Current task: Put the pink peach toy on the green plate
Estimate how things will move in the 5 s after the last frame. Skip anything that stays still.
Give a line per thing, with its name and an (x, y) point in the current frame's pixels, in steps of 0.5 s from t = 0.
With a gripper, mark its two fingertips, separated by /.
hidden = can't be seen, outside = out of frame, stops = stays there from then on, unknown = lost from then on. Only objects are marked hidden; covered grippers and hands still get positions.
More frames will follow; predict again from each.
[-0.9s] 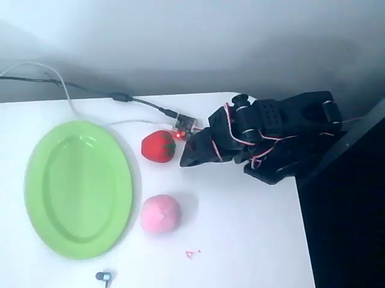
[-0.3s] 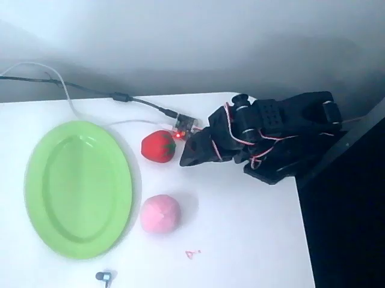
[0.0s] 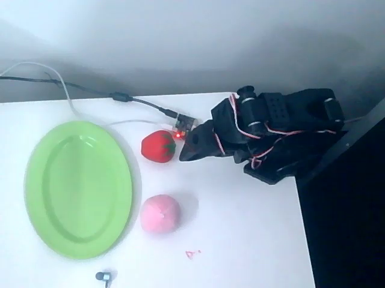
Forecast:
pink peach toy: (161, 214) (161, 214) (161, 214) (161, 214) (160, 214) (155, 218) (149, 219) (139, 205) (108, 179) (78, 181) (86, 183)
gripper: (165, 157)/(165, 157) (147, 176)/(147, 176) (136, 230)/(157, 227) (128, 243)/(175, 234) (130, 254)/(171, 240) (126, 254)/(157, 241) (128, 253)/(133, 251) (126, 234)/(131, 233) (80, 198)/(84, 197) (43, 196)/(48, 195) (52, 200)/(57, 199)

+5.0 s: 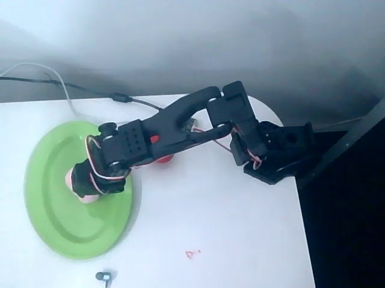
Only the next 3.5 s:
gripper: (52, 200)/(57, 199) (48, 199)/(85, 195) (47, 192)/(92, 191) (109, 182)/(145, 194) (143, 170)/(172, 179) (148, 161)/(172, 167) (154, 161)/(169, 163) (175, 163)/(175, 163)

